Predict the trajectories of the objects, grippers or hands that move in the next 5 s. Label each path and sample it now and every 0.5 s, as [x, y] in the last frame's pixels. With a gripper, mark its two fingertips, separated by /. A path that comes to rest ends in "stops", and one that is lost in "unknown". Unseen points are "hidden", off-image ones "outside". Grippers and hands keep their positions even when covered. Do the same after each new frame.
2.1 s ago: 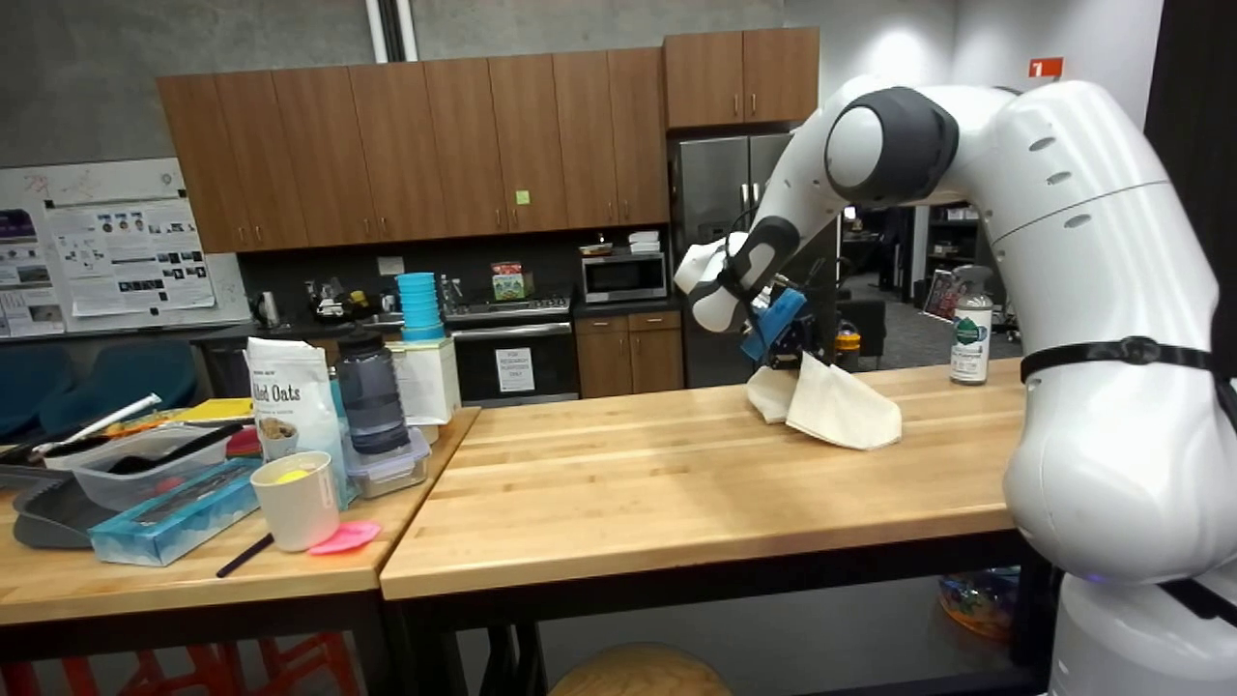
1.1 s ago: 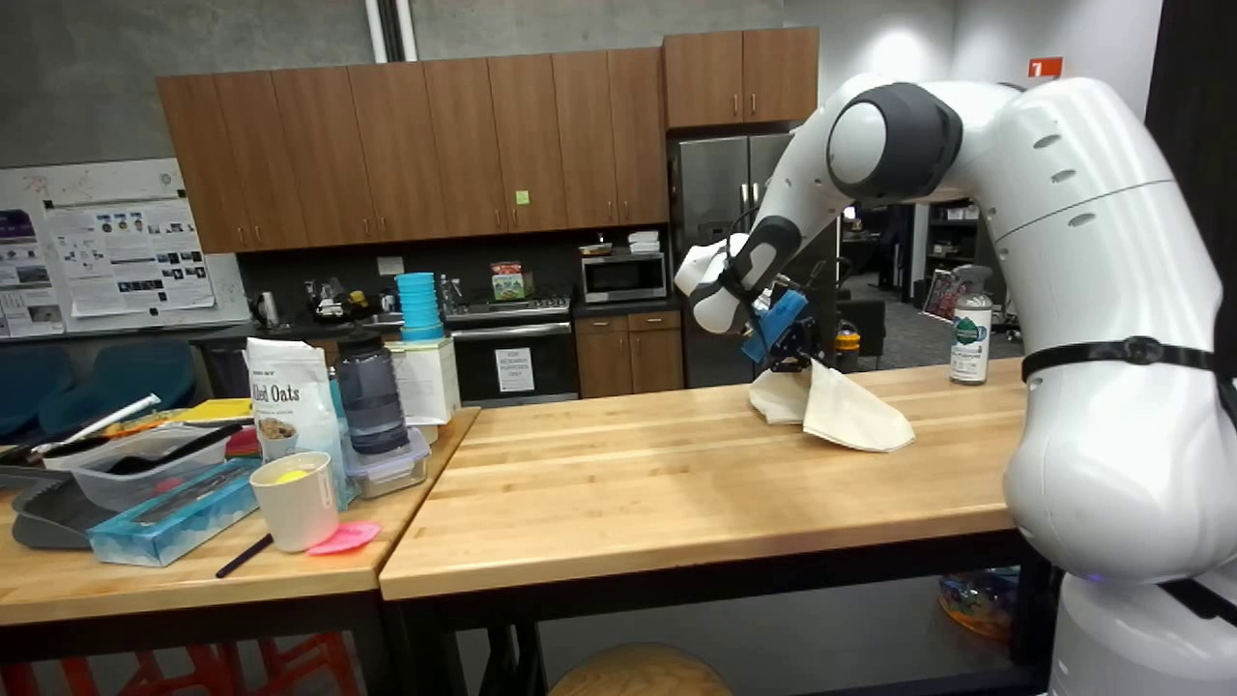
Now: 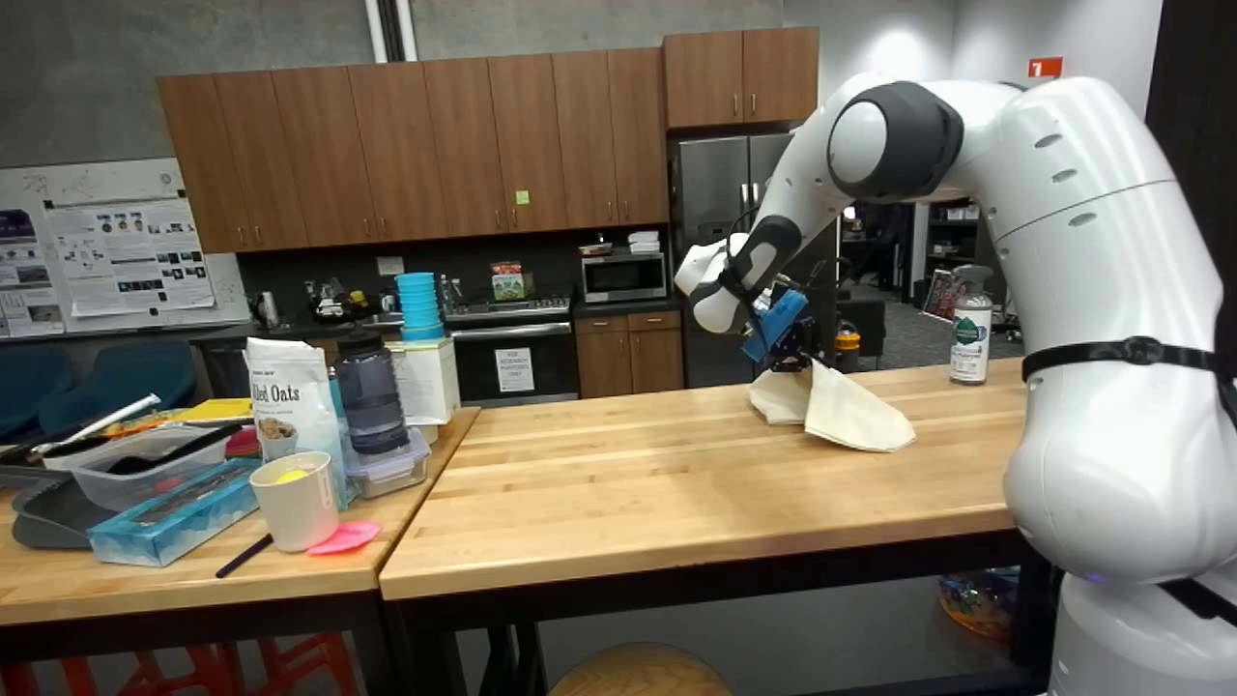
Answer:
gripper: [831, 366]/[827, 371] [809, 364]/[795, 380] [773, 373]/[748, 407] [847, 334]/[818, 368] [867, 293]/[835, 329] [878, 332]/[848, 370] [863, 366]/[837, 406] [868, 376]/[844, 419] [913, 402]/[891, 448] [903, 412]/[884, 457] [884, 404]/[866, 447]

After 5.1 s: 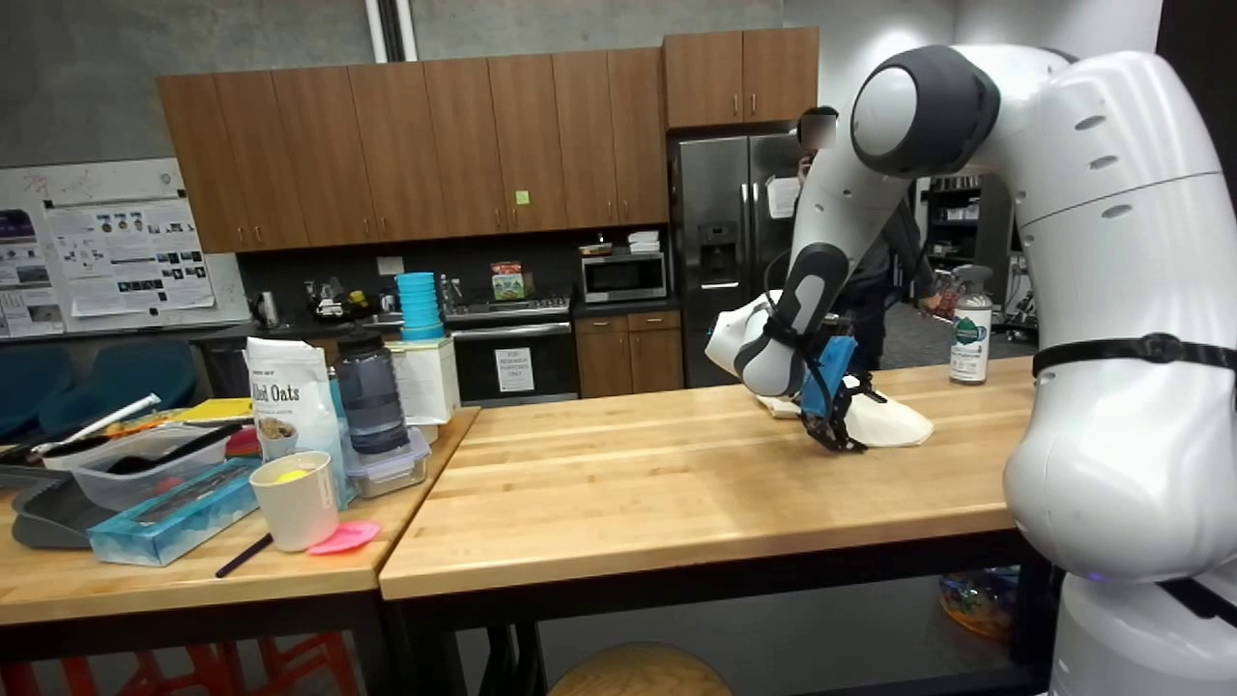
gripper: [884, 404]/[866, 447] [884, 404]/[866, 447] [842, 404]/[827, 447] [841, 390]/[826, 433] [919, 371]/[903, 416] [939, 371]/[923, 416] [841, 381]/[826, 424] [815, 386]/[800, 427] [825, 381]/[810, 422] [825, 374]/[810, 415] [853, 357]/[837, 399]

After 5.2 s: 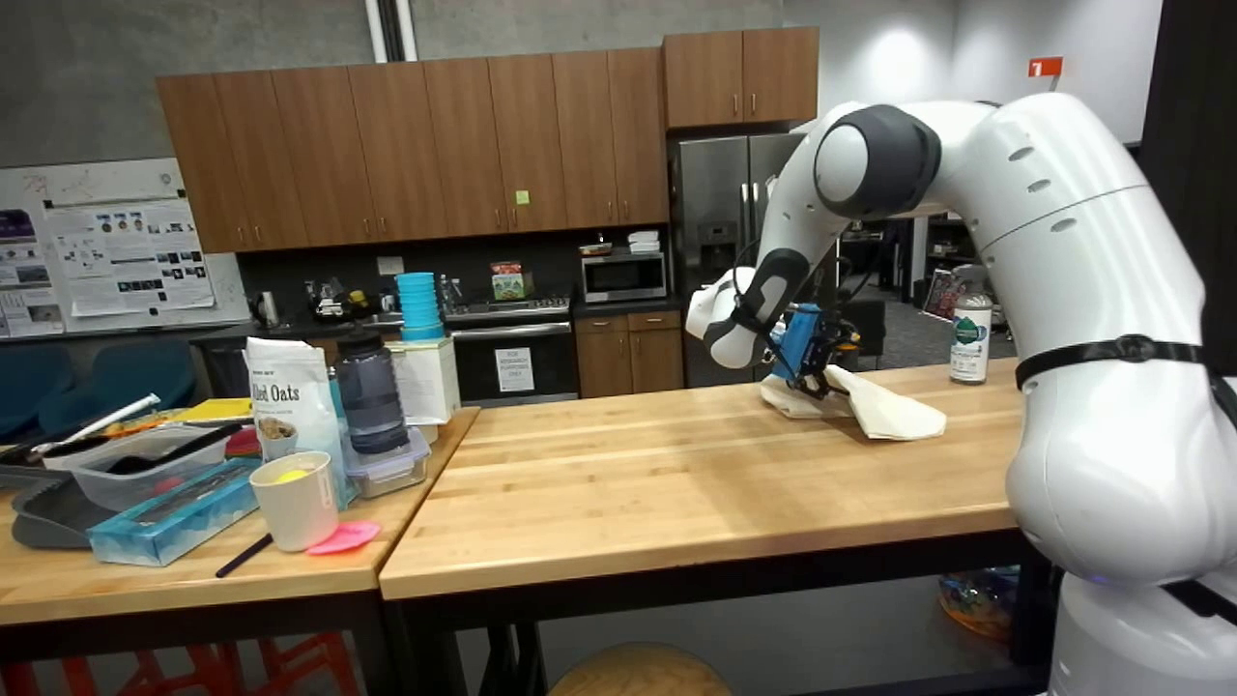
cream cloth towel: [854, 402] [865, 406] [866, 406] [866, 406] [866, 405] [865, 404] [856, 401] [799, 389] [707, 383] [655, 391] [684, 396]
gripper: [867, 349]/[850, 391] [892, 360]/[876, 403] [893, 360]/[877, 404] [894, 360]/[877, 404] [887, 371]/[877, 396] [871, 384]/[870, 385] [864, 387]/[864, 388] [791, 341]/[791, 342] [689, 330]/[689, 331] [651, 340]/[650, 341] [694, 352]/[694, 352]

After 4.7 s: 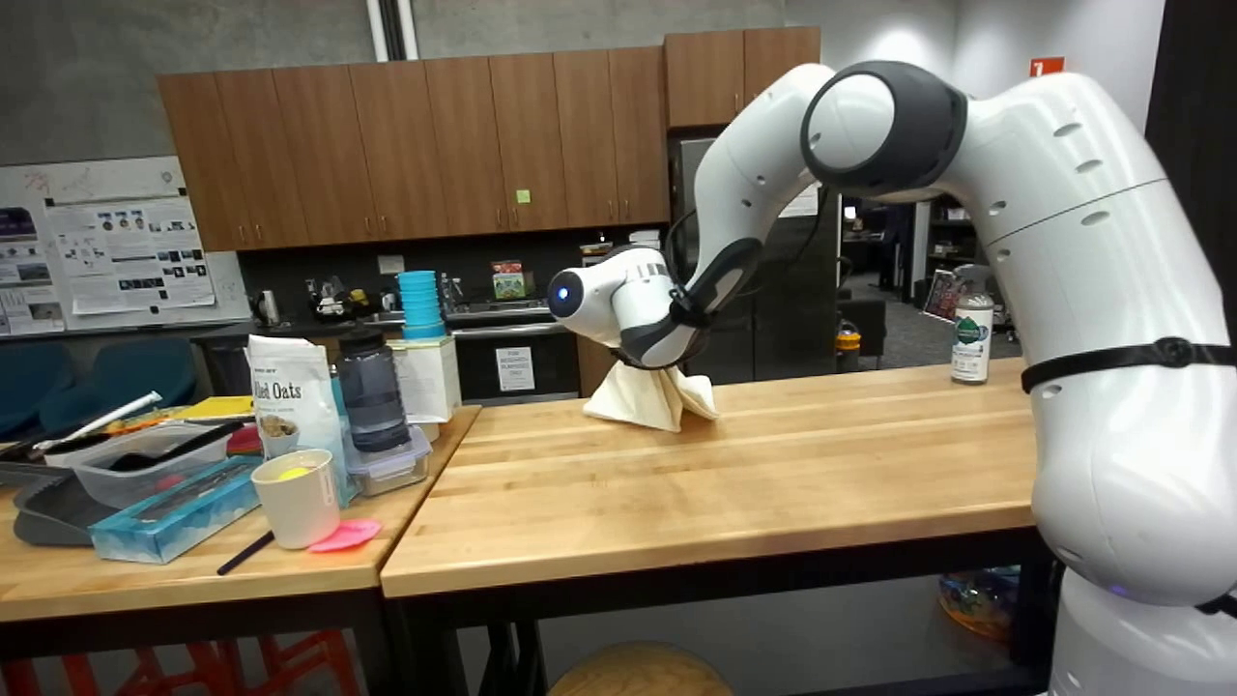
cream cloth towel: [649, 391] [702, 398] [771, 402] [758, 413] [769, 416] [780, 414] [765, 407] [751, 401] [743, 415] [736, 429] [729, 424]
gripper: [654, 343]/[654, 343] [721, 352]/[721, 352] [794, 347]/[794, 347] [803, 382]/[803, 382] [818, 417]/[817, 417] [859, 411]/[859, 411] [896, 360]/[895, 359] [805, 368]/[805, 368] [733, 428]/[732, 429] [775, 446]/[775, 447] [830, 407]/[830, 407]

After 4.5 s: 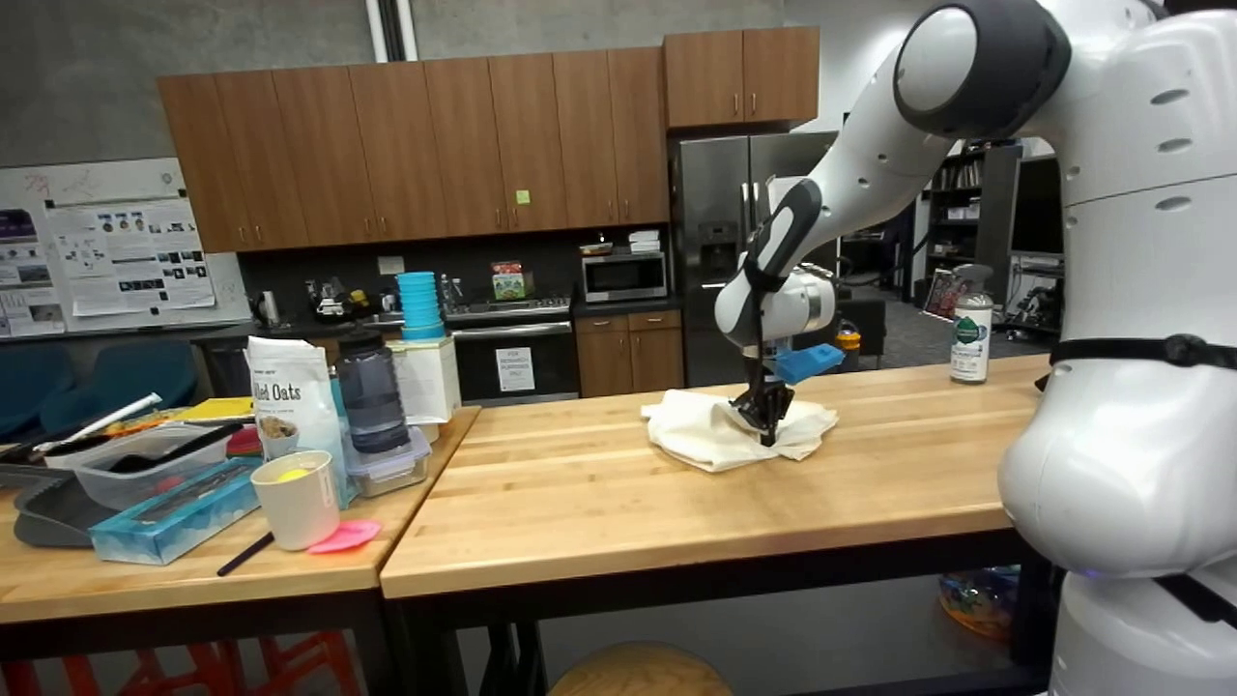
cream cloth towel: [736, 429] [730, 424] [723, 420] [632, 432] [624, 436] [651, 439] [684, 443] [711, 450] [728, 453] [770, 447] [848, 439]
gripper: [770, 447]/[770, 447] [830, 410]/[830, 410] [776, 394]/[775, 395] [680, 416]/[680, 416] [674, 420]/[674, 420] [711, 438]/[711, 438] [748, 442]/[748, 443] [777, 451]/[777, 451] [782, 459]/[781, 459] [833, 453]/[832, 453] [937, 456]/[936, 456]

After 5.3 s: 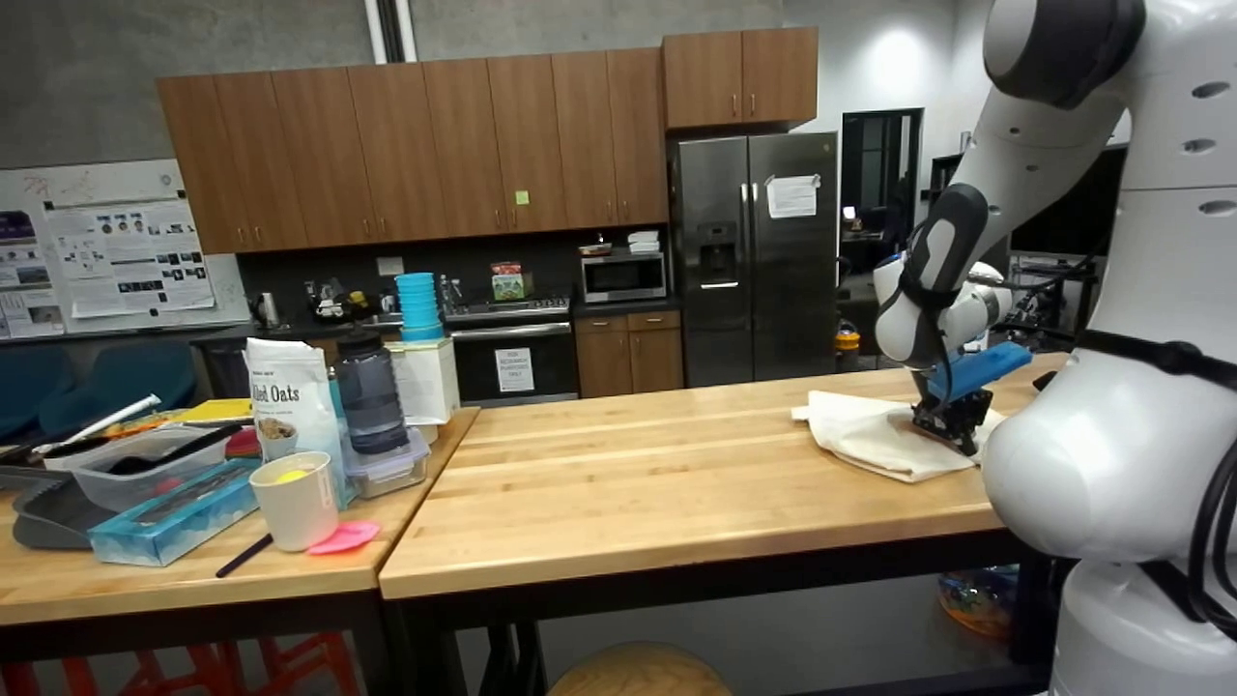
cream cloth towel: [901, 433] [814, 429] [742, 426] [721, 426] [729, 420] [738, 414] [715, 414] [644, 425] [670, 415] [652, 412] [626, 410]
gripper: [970, 455]/[970, 456] [881, 437]/[881, 437] [778, 439]/[778, 439] [785, 431]/[785, 432] [873, 424]/[872, 424] [863, 423]/[863, 423] [760, 425]/[760, 425] [691, 430]/[691, 431] [721, 421]/[720, 421] [719, 418]/[719, 418] [670, 415]/[670, 416]

